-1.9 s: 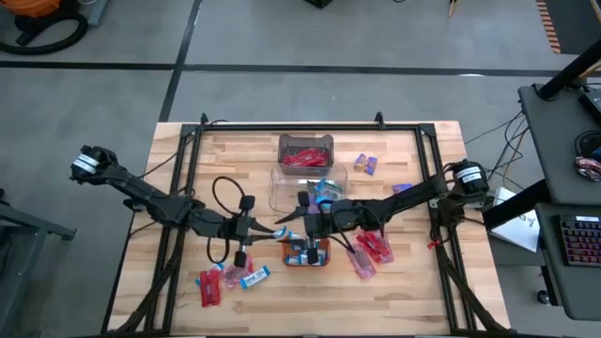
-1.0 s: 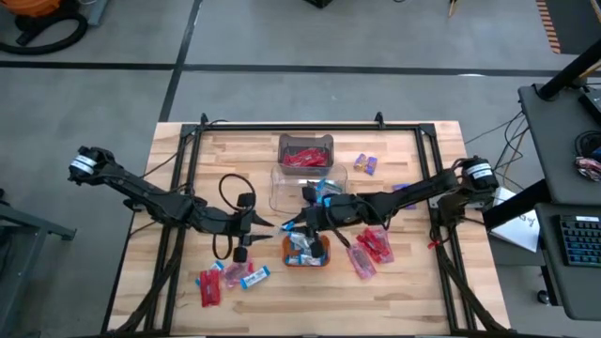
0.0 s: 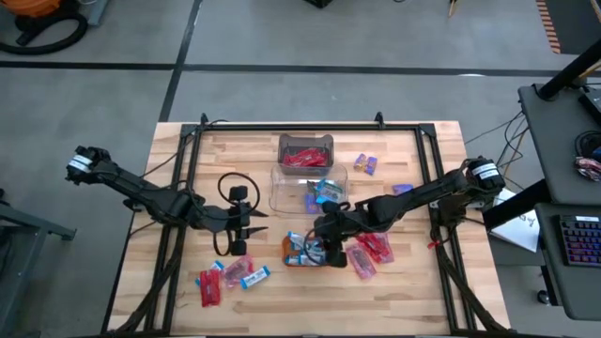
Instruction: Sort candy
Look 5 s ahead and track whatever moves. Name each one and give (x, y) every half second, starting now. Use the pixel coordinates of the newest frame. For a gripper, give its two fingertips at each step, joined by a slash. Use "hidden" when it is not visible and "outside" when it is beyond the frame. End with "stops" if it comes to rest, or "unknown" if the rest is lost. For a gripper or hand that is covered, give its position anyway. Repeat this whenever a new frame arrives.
purple candy bag: (405, 196) (405, 196) (405, 196) (405, 196) (405, 196) (405, 196) (405, 196) hidden hidden (353, 167) (336, 174)
robot's left gripper: (267, 217)/(267, 227) (267, 217)/(267, 226) (264, 214)/(264, 224) (264, 214)/(263, 224) (265, 211)/(264, 221) (264, 201)/(263, 210) (264, 197)/(264, 206) (264, 197)/(264, 206) (266, 197)/(266, 207) (265, 198)/(265, 208) (256, 203)/(258, 212)
robot's right gripper: (315, 245)/(315, 237) (317, 245)/(317, 236) (346, 237)/(348, 230) (379, 203)/(383, 199) (387, 189)/(393, 186) (397, 193)/(408, 189) (398, 199)/(408, 196) (393, 201)/(401, 199) (393, 196)/(393, 196) (365, 175)/(365, 175) (330, 181)/(330, 181)

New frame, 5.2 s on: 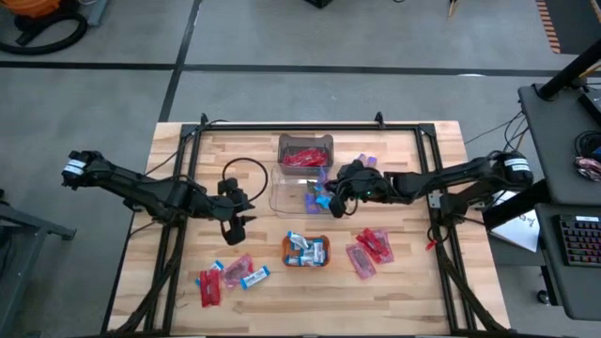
purple candy bag: (324, 178) (321, 185) (318, 192) (315, 198) stops
red candy packet: (210, 287) (210, 287) (210, 287) (210, 287) (210, 287) (210, 287) (210, 288) (213, 286) (224, 262) (243, 209) (270, 158)
blue and white candy bar: (209, 274) (209, 274) (209, 274) (209, 274) (209, 274) (209, 274) hidden hidden (213, 262) stops
robot's left gripper: (254, 208)/(256, 217) (253, 212)/(254, 220) (247, 222)/(249, 229) (234, 243)/(238, 249) (211, 272)/(217, 277) (203, 283)/(210, 286) (209, 287)/(213, 290) (210, 287)/(210, 287) (225, 269)/(225, 269) (246, 212)/(246, 212) (267, 137)/(267, 137)

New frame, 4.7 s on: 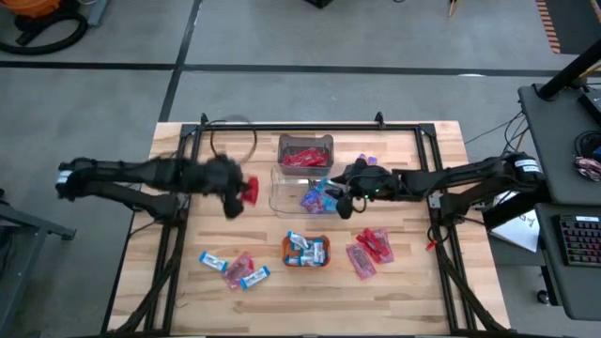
red candy packet: (250, 191) (279, 141) (294, 130) (297, 133) (304, 154) stops
robot's left gripper: (249, 188)/(249, 188) (278, 127)/(278, 127) (293, 128)/(294, 129) (294, 132)/(296, 135) (293, 132)/(297, 139) (289, 145)/(292, 154) (282, 176)/(282, 187) (277, 185)/(276, 196) stops
robot's right gripper: (325, 190)/(330, 181) (327, 195)/(331, 185) (328, 202)/(332, 192) (328, 203)/(332, 193) (328, 203)/(332, 193) (332, 186)/(339, 178) (345, 161)/(354, 157) (367, 150)/(377, 149) (367, 159)/(377, 157) (366, 163)/(373, 161) (369, 161)/(370, 160)

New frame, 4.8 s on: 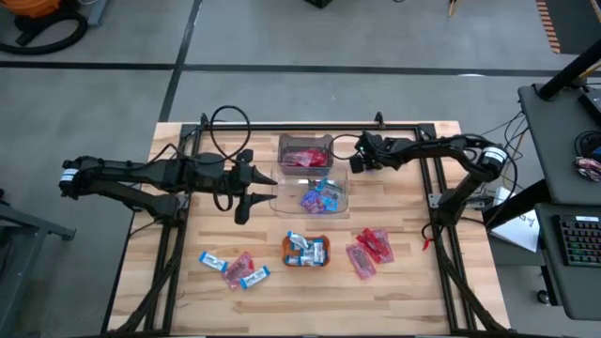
purple and gold candy bag: (365, 164) (352, 157) (336, 158) (311, 183) (300, 191) (295, 195) (294, 198) (292, 203) stops
robot's left gripper: (277, 185)/(276, 196) (275, 186)/(275, 197) (274, 189)/(274, 200) (269, 194)/(268, 204) (264, 199)/(263, 210) (265, 200)/(263, 211) (265, 200)/(263, 211) (265, 200)/(263, 211) (261, 208)/(260, 217) (244, 231)/(246, 239) (237, 253)/(240, 262)
robot's right gripper: (369, 161)/(370, 161) (368, 147)/(368, 147) (337, 158)/(337, 157) (314, 179)/(314, 179) (300, 181)/(300, 181) (297, 188)/(297, 187) (296, 189)/(297, 186) (296, 192)/(298, 183) (302, 187)/(303, 179) (317, 195)/(318, 187) (320, 198)/(321, 190)

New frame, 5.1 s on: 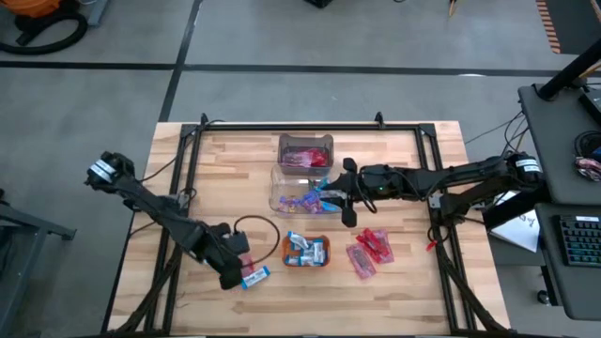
pink candy packet: (238, 270) (238, 269) (239, 268) (239, 266) (238, 260) (237, 257) (237, 256) (238, 250) (249, 202) (273, 146) (299, 143)
robot's left gripper: (237, 256)/(240, 265) (238, 253)/(242, 266) (239, 253)/(243, 267) (241, 258)/(241, 259) (243, 254)/(243, 254) (235, 251)/(238, 264) (235, 251)/(238, 261) (237, 255)/(237, 256) (249, 207)/(249, 207) (271, 142)/(271, 142) (297, 140)/(297, 140)
robot's right gripper: (320, 198)/(321, 190) (321, 201)/(321, 192) (321, 201)/(322, 193) (321, 201)/(322, 193) (321, 201)/(322, 193) (321, 205)/(322, 196) (322, 205)/(322, 197) (321, 205)/(322, 197) (321, 205)/(322, 197) (321, 205)/(322, 196) (323, 181)/(327, 174)

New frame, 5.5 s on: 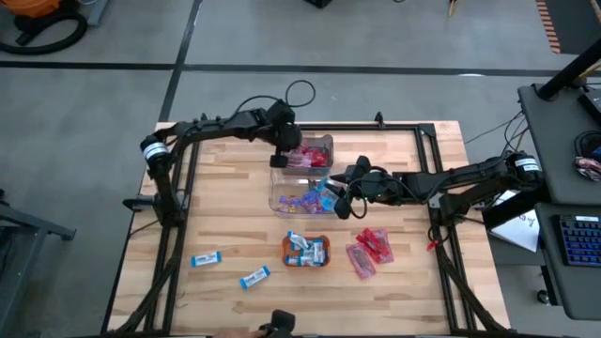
red candy packet: (374, 245) (374, 245) (374, 245) (374, 245) (374, 245) (374, 245) (374, 245) (373, 247) (370, 250) (365, 254) (361, 255)
robot's left gripper: (295, 147)/(295, 147) (294, 146)/(293, 151) (288, 148)/(287, 154) (274, 176)/(274, 182) (266, 180)/(266, 186) (271, 181)/(271, 187) stops
robot's right gripper: (326, 185)/(330, 178) (327, 185)/(331, 179) (327, 190)/(330, 184) (336, 228)/(338, 223) (375, 241)/(381, 237) (374, 248)/(379, 244) (370, 253)/(380, 242) (371, 251)/(377, 245) (369, 250)/(371, 248) (366, 242)/(366, 242) (362, 239)/(363, 237)

